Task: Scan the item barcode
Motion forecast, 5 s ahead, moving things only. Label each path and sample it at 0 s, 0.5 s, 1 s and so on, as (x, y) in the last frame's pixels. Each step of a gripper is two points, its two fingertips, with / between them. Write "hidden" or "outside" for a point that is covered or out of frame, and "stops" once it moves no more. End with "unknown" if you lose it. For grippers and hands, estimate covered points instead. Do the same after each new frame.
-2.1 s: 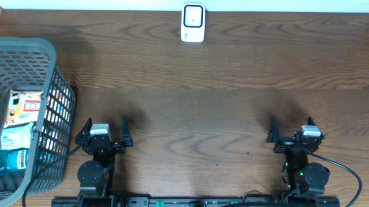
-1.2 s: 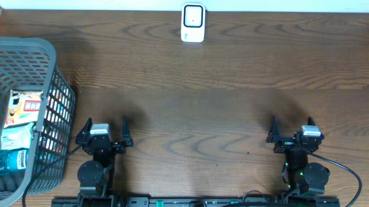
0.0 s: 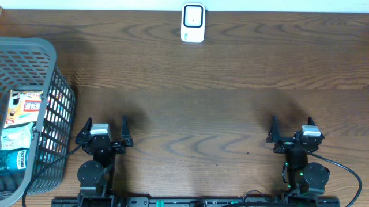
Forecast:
robot's left gripper: (93, 119)/(123, 117) (92, 119)/(123, 116) (92, 110)/(124, 111) (56, 77)/(97, 70) (23, 74)/(63, 53) outside (18, 177)/(23, 145) (29, 183)/(30, 154) (34, 181)/(35, 153) (33, 174)/(34, 155) (18, 172)/(19, 151)

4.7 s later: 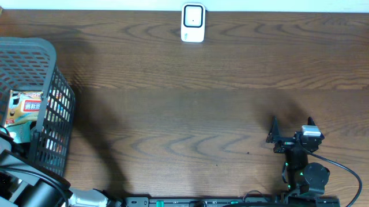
blue Listerine mouthwash bottle: hidden hidden (36, 162) hidden hidden hidden hidden (17, 123) (34, 74) (146, 59) (190, 92)
robot's left gripper: (36, 177)/(38, 158) outside outside (22, 179)/(18, 148) (49, 182)/(37, 159) (47, 180)/(38, 164) (44, 175)/(38, 159) (7, 140)/outside (12, 65)/(4, 44) (151, 68)/(166, 56) (180, 100)/(197, 97)

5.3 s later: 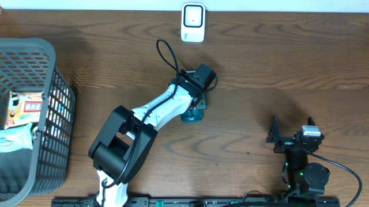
small green box with white ring: hidden hidden hidden hidden hidden hidden hidden hidden (3, 92) (48, 64) (183, 77)
robot's left gripper: (182, 103)/(199, 101) (160, 63)/(191, 61) outside/(6, 59) (6, 153)/(3, 119) (37, 152)/(30, 126) (45, 149)/(36, 125) (46, 147)/(41, 128) (44, 144)/(42, 129) (6, 124)/(1, 105) (41, 57)/(39, 42) (184, 70)/(197, 62)

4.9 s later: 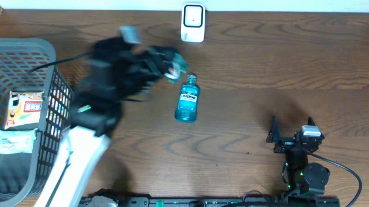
small green box with white ring: (174, 68) (217, 113) (216, 116) stops
robot's left gripper: (166, 61)/(176, 52) (209, 105)/(224, 104) (198, 99)/(226, 102) (42, 79)/(76, 52) outside/(1, 105) (34, 141)/(43, 111) (50, 140)/(59, 112) (60, 142)/(67, 117) (56, 135)/(60, 121) (6, 104)/(8, 84) (106, 78)/(117, 67)

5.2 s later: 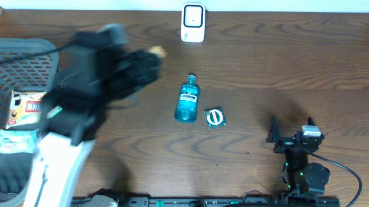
small orange and white packet: (156, 55) hidden hidden hidden hidden (227, 95) stops
yellow snack bag: (34, 109) (34, 109) (34, 109) (34, 109) (34, 109) (34, 109) (34, 109) (34, 109) hidden (6, 97) (25, 78)
robot's left gripper: (154, 65)/(169, 58) (214, 77)/(228, 75) (217, 90)/(244, 90) (196, 67)/(227, 65) (37, 76)/(64, 45) outside (31, 125)/(31, 97) (44, 121)/(45, 95) (52, 115)/(53, 110) (21, 111)/(21, 108) (22, 80)/(22, 78)

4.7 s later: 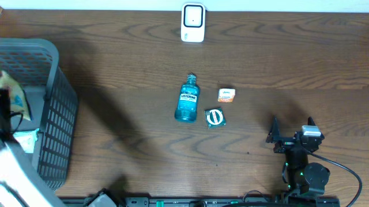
yellow snack bag: (6, 97) (45, 73) (111, 79) (145, 88) (149, 93) (146, 97) (145, 102) (143, 107) stops
robot's left gripper: outside (68, 67)/(69, 65) (139, 80)/(141, 80) (150, 94)/(152, 93) (146, 94)/(167, 91) (139, 75)/(140, 74) (149, 91)/(152, 90) (132, 85)/(157, 71) (22, 120)/(36, 82) (2, 161)/outside (17, 158)/(20, 131)

